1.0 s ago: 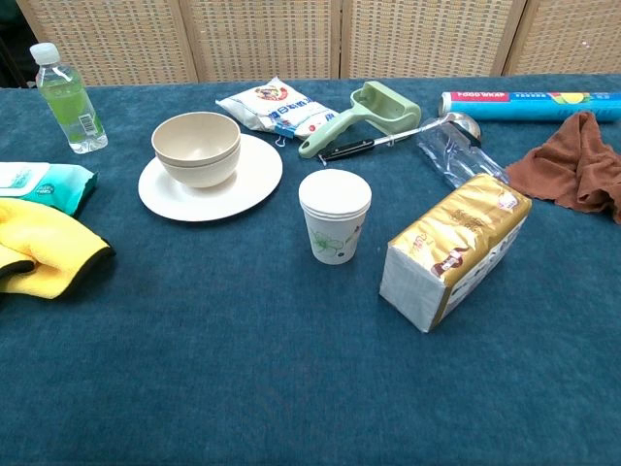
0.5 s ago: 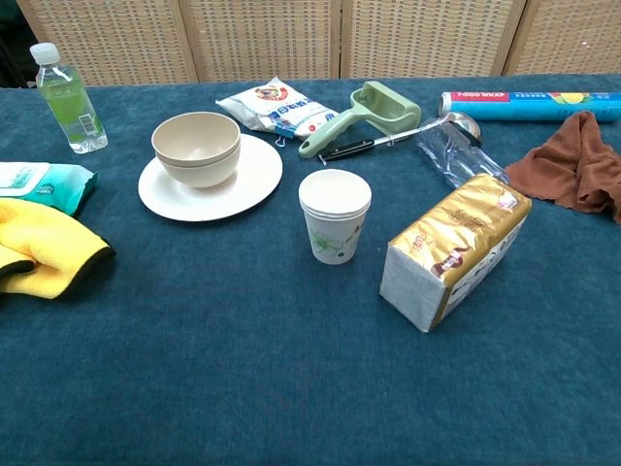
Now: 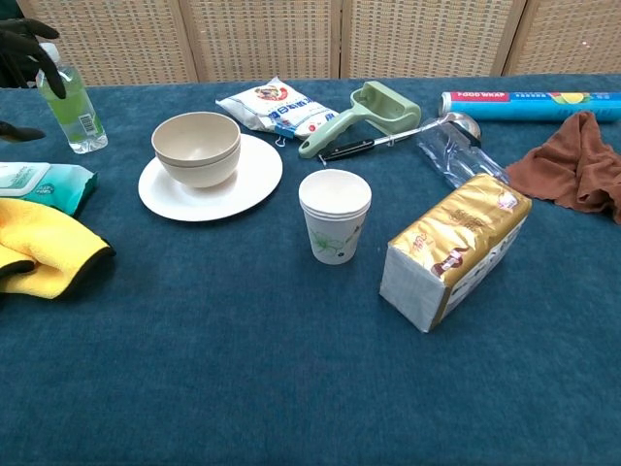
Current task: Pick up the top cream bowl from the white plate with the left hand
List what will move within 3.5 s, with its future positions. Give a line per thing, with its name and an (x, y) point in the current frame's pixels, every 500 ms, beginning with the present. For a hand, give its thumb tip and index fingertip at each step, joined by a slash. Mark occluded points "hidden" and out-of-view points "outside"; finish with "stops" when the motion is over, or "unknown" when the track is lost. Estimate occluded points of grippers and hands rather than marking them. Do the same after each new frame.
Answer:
cream bowl: (196, 146) (196, 146) (196, 146) (205, 140) (203, 132) (194, 91) (182, 168) (196, 236)
cream bowl: (198, 154) (198, 154) (198, 154) (207, 148) stops
left robot hand: (43, 134)/(62, 96) (129, 149)/(142, 127) (159, 159)/(170, 139) (176, 155)/(182, 147) (173, 144)/(178, 137) (162, 106)/(166, 98) (133, 186)/(139, 180) (145, 261)/(150, 251)

